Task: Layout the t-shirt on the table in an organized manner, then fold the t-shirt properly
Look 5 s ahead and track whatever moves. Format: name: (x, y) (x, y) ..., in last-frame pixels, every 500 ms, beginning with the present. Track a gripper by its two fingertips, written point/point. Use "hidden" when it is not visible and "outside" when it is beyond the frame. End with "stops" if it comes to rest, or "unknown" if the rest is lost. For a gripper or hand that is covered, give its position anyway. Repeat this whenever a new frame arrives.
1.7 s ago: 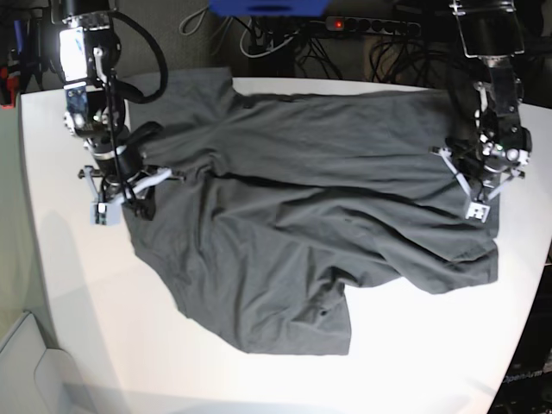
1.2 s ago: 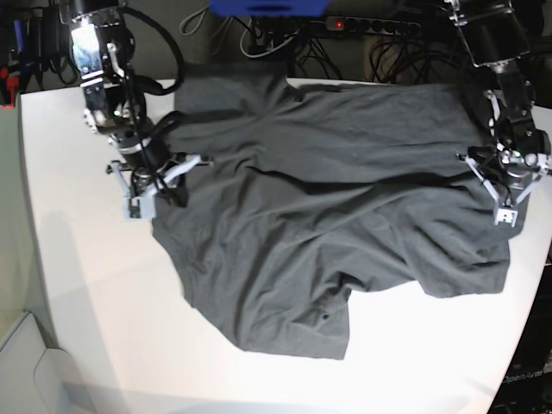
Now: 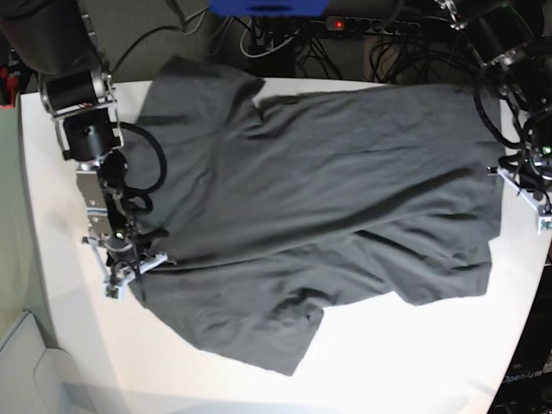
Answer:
dark grey t-shirt: (293, 205) (280, 206) (272, 207) (270, 207) (249, 214) (243, 216) (243, 216) (248, 216) (268, 216) (279, 216) (279, 216)
robot's left gripper: (531, 183)/(531, 183) (511, 186)/(511, 186) (500, 185)/(499, 185) (508, 172)/(507, 172) (505, 169)/(505, 169) (488, 183)/(487, 183) (453, 263)/(453, 263) (429, 253)/(429, 253) (469, 246)/(468, 246) (469, 243)/(469, 243) (455, 207)/(455, 207)
robot's right gripper: (142, 266)/(141, 266) (107, 249)/(106, 248) (203, 310)/(202, 309) (241, 290)/(239, 290) (179, 290)/(178, 290) (177, 315)/(175, 315) (181, 249)/(180, 249) (168, 240)/(166, 240) (167, 241)/(166, 241) (167, 216)/(166, 216) (164, 204)/(163, 204)

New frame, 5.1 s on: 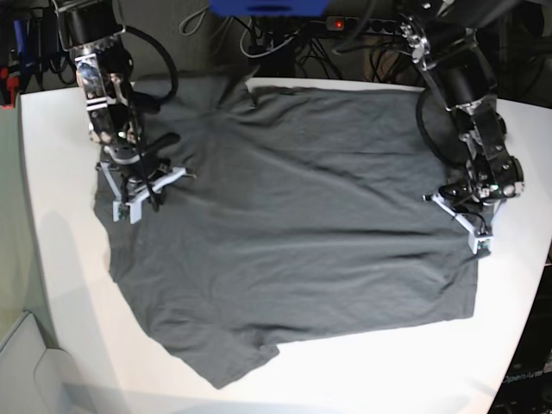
robot's left gripper: (455, 206)/(454, 206) (457, 209)/(457, 209) (462, 217)/(462, 217) (476, 220)/(476, 220) (525, 172)/(497, 169) (541, 127)/(502, 121) (518, 122)/(481, 116) (512, 130)/(475, 124) (487, 131)/(483, 130) stops
robot's right gripper: (166, 197)/(165, 197) (166, 185)/(165, 185) (148, 198)/(147, 198) (143, 195)/(142, 195) (150, 193)/(133, 191) (158, 150)/(129, 147) (136, 141)/(107, 137) (130, 129)/(102, 125) (129, 126)/(101, 122) (154, 110)/(125, 109) (149, 110)/(121, 107)

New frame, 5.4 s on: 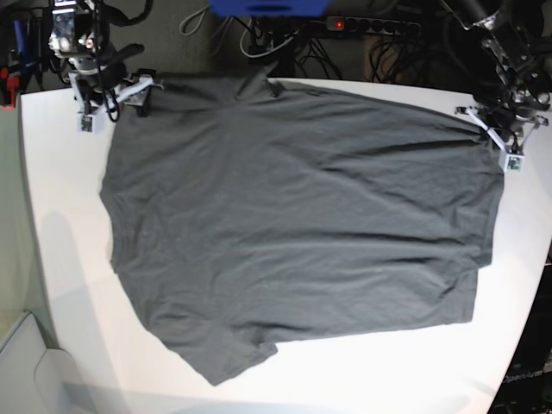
dark grey t-shirt: (289, 216) (289, 216) (290, 217) (291, 221) (289, 238) (287, 249) (285, 258) stops
robot's left gripper: (487, 131)/(485, 131) (487, 131)/(485, 131) (505, 152)/(502, 152) (511, 160)/(509, 159) (494, 199)/(492, 198) (493, 207)/(491, 207) (495, 220)/(492, 219) (488, 232)/(486, 232) (483, 228)/(480, 227) (525, 246)/(487, 247) (510, 201)/(473, 203)
robot's right gripper: (151, 110)/(123, 107) (153, 106)/(150, 105) (129, 131)/(126, 130) (124, 164)/(121, 164) (121, 200)/(118, 200) (121, 222)/(118, 221) (134, 256)/(130, 255) (134, 259)/(131, 258) (134, 261)/(131, 261) (148, 252)/(121, 249) (149, 222)/(121, 221)

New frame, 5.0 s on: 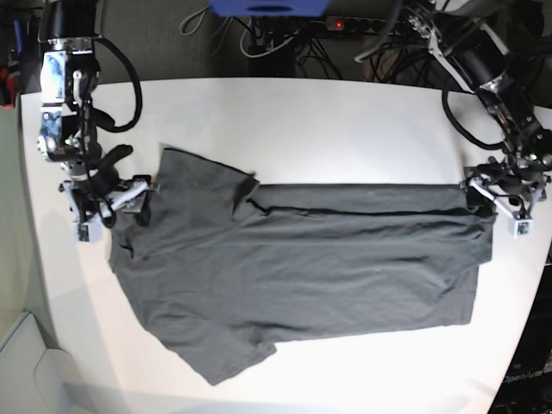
dark grey t-shirt: (284, 261) (284, 261) (284, 261) (284, 261) (284, 260) (282, 254) (281, 247) (275, 227) (269, 208) stops
robot's left gripper: (510, 201)/(473, 203) (506, 203)/(471, 208) (499, 205)/(466, 212) (482, 208)/(480, 209) (482, 208)/(480, 209) (482, 208)/(480, 209) (482, 200)/(480, 201) (487, 173)/(485, 173) (476, 166)/(474, 165) (483, 160)/(466, 160) (480, 153)/(451, 152)
robot's right gripper: (149, 222)/(121, 221) (146, 212)/(118, 211) (140, 214)/(111, 212) (132, 217)/(104, 214) (128, 212)/(101, 208) (120, 213)/(115, 212) (107, 197)/(105, 196) (85, 152)/(83, 152) (78, 132)/(75, 132) (86, 126)/(63, 126) (139, 106)/(112, 108)

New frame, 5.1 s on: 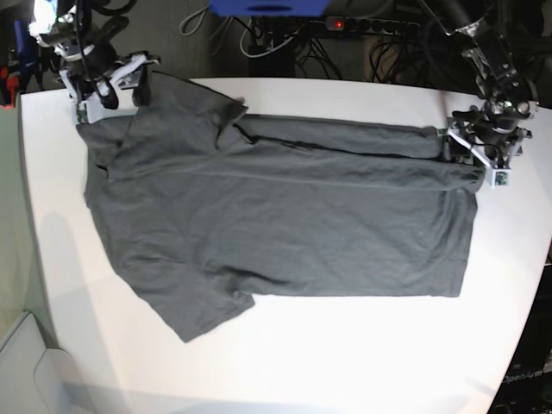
robot's left gripper: (480, 153)/(451, 152) (480, 153)/(451, 151) (480, 152)/(451, 151) (480, 153)/(451, 152) (481, 153)/(451, 152) (480, 153)/(451, 152) (481, 153)/(451, 152) (481, 153)/(452, 152) (499, 158)/(455, 153) (504, 164)/(459, 160) (472, 159)/(464, 158)
robot's right gripper: (149, 102)/(122, 104) (164, 92)/(139, 93) (187, 89)/(166, 91) (177, 103)/(175, 103) (174, 191)/(172, 191) (171, 209)/(169, 209) (128, 187)/(127, 187) (141, 162)/(123, 163) (139, 157)/(117, 159) (134, 164)/(112, 166) (130, 148)/(123, 148)

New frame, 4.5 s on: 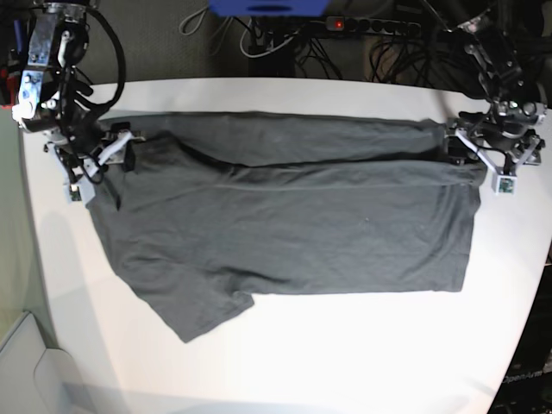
dark grey t-shirt: (270, 209) (272, 209) (273, 206) (273, 194) (277, 189) stops
robot's left gripper: (504, 164)/(459, 160) (472, 159)/(464, 158) (469, 152)/(466, 152) (470, 145)/(466, 145) (479, 143)/(475, 142) (488, 133)/(466, 131) (517, 165)/(475, 160) (521, 235)/(481, 236) (506, 262)/(471, 267) (497, 261)/(463, 267) (495, 248)/(464, 261)
robot's right gripper: (134, 164)/(112, 166) (130, 148)/(123, 148) (131, 128)/(126, 128) (131, 112)/(125, 112) (128, 131)/(122, 131) (113, 142)/(107, 142) (113, 150)/(107, 150) (117, 234)/(96, 233) (132, 268)/(113, 264) (147, 250)/(128, 248) (143, 244)/(137, 243)

